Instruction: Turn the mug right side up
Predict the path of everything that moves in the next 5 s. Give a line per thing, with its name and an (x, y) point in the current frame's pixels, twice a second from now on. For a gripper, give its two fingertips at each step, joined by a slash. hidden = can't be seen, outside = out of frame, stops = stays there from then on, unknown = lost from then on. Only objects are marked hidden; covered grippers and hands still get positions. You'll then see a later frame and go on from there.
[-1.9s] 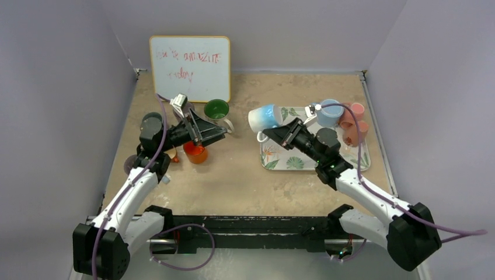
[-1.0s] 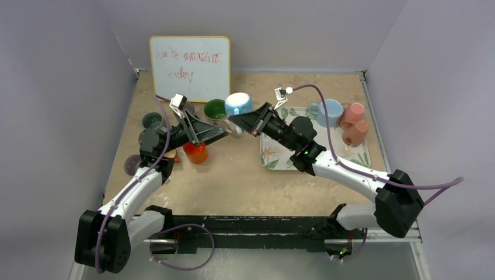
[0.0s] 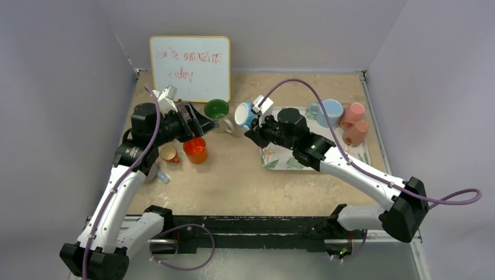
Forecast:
white and blue mug: (247, 115) (247, 127) (245, 136) (236, 156) (226, 172) (219, 177) (222, 176) (222, 175) (219, 176) (210, 178) (201, 179)
robot's left gripper: (202, 129)/(217, 123) (196, 132)/(212, 122) (190, 131)/(203, 119) (187, 134)/(201, 123) (184, 138)/(200, 128) stops
robot's right gripper: (245, 132)/(246, 131) (249, 144)/(250, 143) (247, 154)/(247, 152) (246, 169)/(245, 167) (239, 178)/(238, 177) (236, 185)/(231, 181) (236, 195)/(230, 188) (232, 179)/(234, 169) (229, 180)/(232, 167) (219, 185)/(221, 172) (210, 187)/(212, 174)

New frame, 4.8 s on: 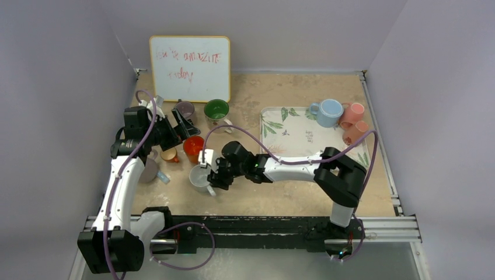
light blue mug: (329, 113) (329, 113) (329, 113) (329, 113) (329, 113) (329, 114) (329, 114) (329, 117) (314, 122) (298, 128) (300, 130)
robot's left gripper: (183, 140)/(199, 131) (185, 142)/(201, 134) (188, 147)/(203, 140) stops
robot's right gripper: (211, 186)/(213, 173) (220, 170)/(225, 158) (275, 122)/(286, 115) (299, 104)/(309, 98) (304, 104)/(311, 97) (310, 112)/(315, 105) (316, 111)/(320, 105) (317, 109)/(319, 107) (297, 114)/(299, 112) (285, 120)/(287, 118) (287, 123)/(290, 120)

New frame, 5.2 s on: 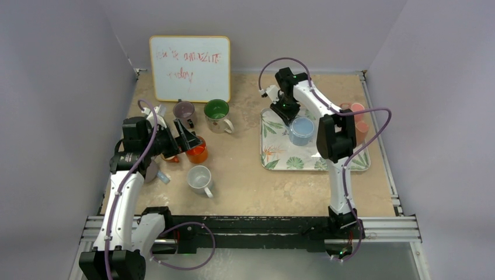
light blue mug: (301, 131) (302, 131) (293, 132) (279, 133) (266, 135) (260, 140) (260, 141) (259, 141) (257, 151) stops
robot's left gripper: (186, 147)/(202, 141) (186, 147)/(202, 141) (190, 146)/(204, 141) (198, 137)/(208, 134) (220, 126)/(227, 125) (243, 119)/(247, 123) (257, 126)/(259, 131) (257, 127)/(259, 134) (252, 123)/(255, 132) (253, 130)/(254, 138) (257, 132)/(257, 138)
robot's right gripper: (288, 124)/(291, 121) (289, 124)/(291, 122) (285, 119)/(287, 117) (277, 123)/(279, 121) (269, 127)/(270, 125) (264, 131)/(265, 129) (263, 126)/(263, 124) (262, 127)/(262, 124) (259, 140)/(259, 137) stops

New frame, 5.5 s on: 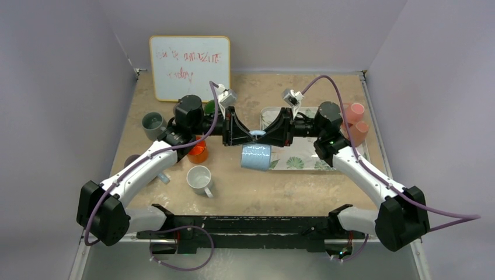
light blue mug: (256, 155) (251, 159) (239, 161) (230, 155) stops
robot's left gripper: (256, 137)/(257, 139) (252, 142)/(253, 143) (239, 144)/(242, 144) (230, 141)/(233, 141) (233, 138)/(236, 138) (236, 129)/(244, 130) (224, 116)/(245, 121) (197, 142)/(219, 152) (193, 154)/(214, 163) stops
robot's right gripper: (257, 139)/(257, 137) (257, 142)/(260, 134) (261, 134)/(272, 123) (266, 133)/(280, 125) (266, 135)/(281, 126) (269, 135)/(284, 128) (276, 128)/(295, 127) (304, 120)/(321, 133) (332, 116)/(343, 130) (344, 119)/(348, 127) (349, 118)/(352, 130)

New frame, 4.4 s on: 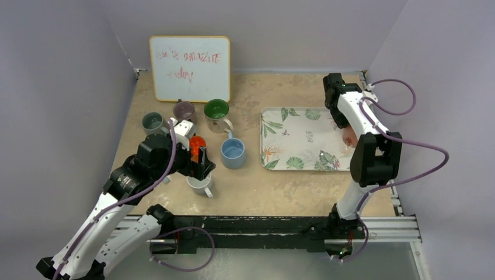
salmon mug with flower print: (355, 133) (355, 133) (355, 133) (355, 133) (355, 133) (355, 133) (355, 135) (354, 136) (354, 138) (351, 139) (337, 132)
robot's right gripper: (343, 118)/(347, 126) (348, 118)/(351, 129) (351, 121)/(353, 134) (349, 124)/(350, 137) (348, 121)/(350, 135) (350, 121)/(351, 135) (350, 130)/(351, 142) (350, 135)/(350, 140) (349, 137)/(349, 139) (347, 140)/(348, 142) (334, 134)/(336, 135)

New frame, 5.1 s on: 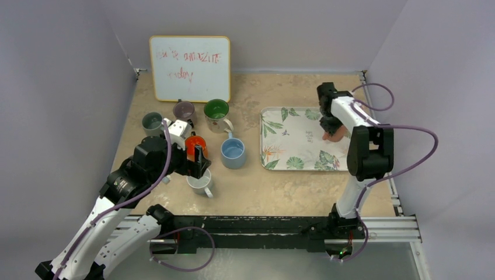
salmon mug with flower print: (336, 131) (316, 129) (304, 127) (300, 125) (296, 124) (283, 114) (267, 106) (259, 105) (253, 107) (248, 108) (249, 113)
robot's left gripper: (188, 152)/(210, 161) (188, 152)/(210, 161) (188, 152)/(210, 161) (188, 152)/(210, 161) (192, 155)/(214, 161) (216, 148)/(233, 149) (231, 138)/(244, 139) (239, 132)/(247, 136) (247, 128)/(252, 132) (250, 129)/(252, 130) (250, 134)/(251, 134)
robot's right gripper: (330, 133)/(332, 135) (306, 135)/(309, 136) (298, 132)/(300, 133) (297, 131)/(299, 131) (296, 132)/(298, 133) (281, 124)/(283, 125) (265, 116)/(266, 117) (258, 117)/(258, 118) (250, 122)/(250, 122) (246, 122)/(245, 122) (246, 128)/(246, 127)

